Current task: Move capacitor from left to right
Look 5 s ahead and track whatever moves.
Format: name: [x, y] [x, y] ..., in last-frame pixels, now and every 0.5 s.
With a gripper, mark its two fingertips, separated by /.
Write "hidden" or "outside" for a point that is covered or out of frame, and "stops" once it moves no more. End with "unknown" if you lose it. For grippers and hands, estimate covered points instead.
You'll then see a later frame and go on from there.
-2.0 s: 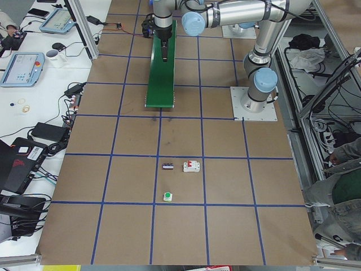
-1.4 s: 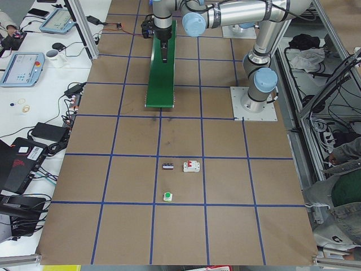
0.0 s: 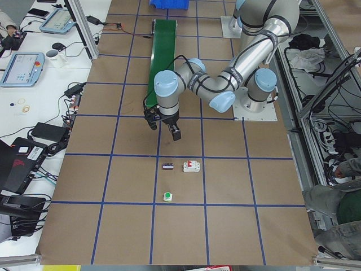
dark cylindrical capacitor: [168, 166] [168, 166] [168, 166] [168, 166] [168, 166] [168, 166] [168, 166] [168, 159] [168, 140] [168, 120] [167, 103]
robot's left gripper: [175, 139]/[168, 124] [170, 156]/[169, 139] [167, 170]/[167, 154] [167, 174]/[165, 158] [167, 173]/[166, 158] [168, 172]/[167, 160] [168, 170]/[167, 164] [167, 168]/[166, 162] [164, 139]/[163, 134] [166, 121]/[166, 116] [168, 109]/[168, 105]

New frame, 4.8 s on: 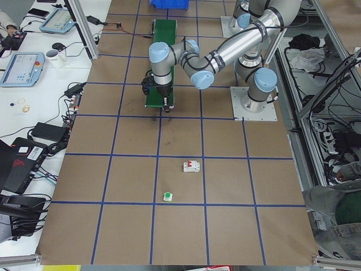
dark cylindrical capacitor: [168, 107] [165, 94] [161, 92] [157, 91] [156, 91] [156, 91] [157, 90] [157, 88] [157, 82] [158, 77] [158, 72]
robot's left gripper: [168, 112]/[167, 108] [165, 99]/[165, 95] [161, 92]/[162, 88] [156, 93]/[157, 89] [156, 94]/[156, 90] [156, 94]/[156, 90] [156, 95]/[156, 91] [156, 94]/[155, 84] [143, 79]/[143, 68] [143, 69]/[144, 58] [157, 64]/[158, 53]

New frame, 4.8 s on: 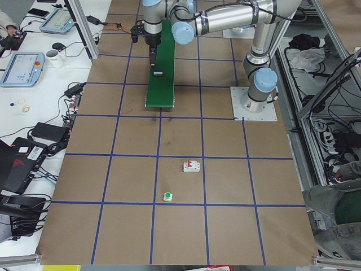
dark cylindrical capacitor: [158, 73] [158, 69] [159, 65] [159, 61] [160, 56] [160, 52] [160, 48] [160, 44] [161, 41] hidden hidden
robot's left gripper: [153, 68]/[153, 57] [160, 60]/[161, 49] [160, 58]/[162, 46] stops
robot's right gripper: outside [169, 5]/[169, 0] [166, 11]/[166, 7] [165, 14]/[165, 10] [164, 17]/[164, 13] [164, 21]/[164, 17] [164, 22]/[164, 19] [164, 22]/[164, 19] [164, 23]/[164, 20] stops

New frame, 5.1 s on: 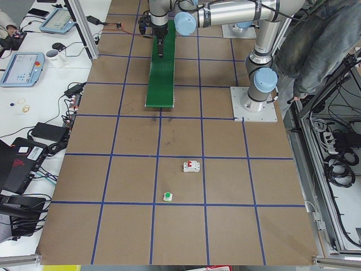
robot's right gripper: [162, 26]/[162, 22] [161, 27]/[161, 24] [160, 29]/[161, 26] [162, 30]/[162, 28] [161, 23]/[161, 21] [161, 0]/outside outside outside outside outside outside

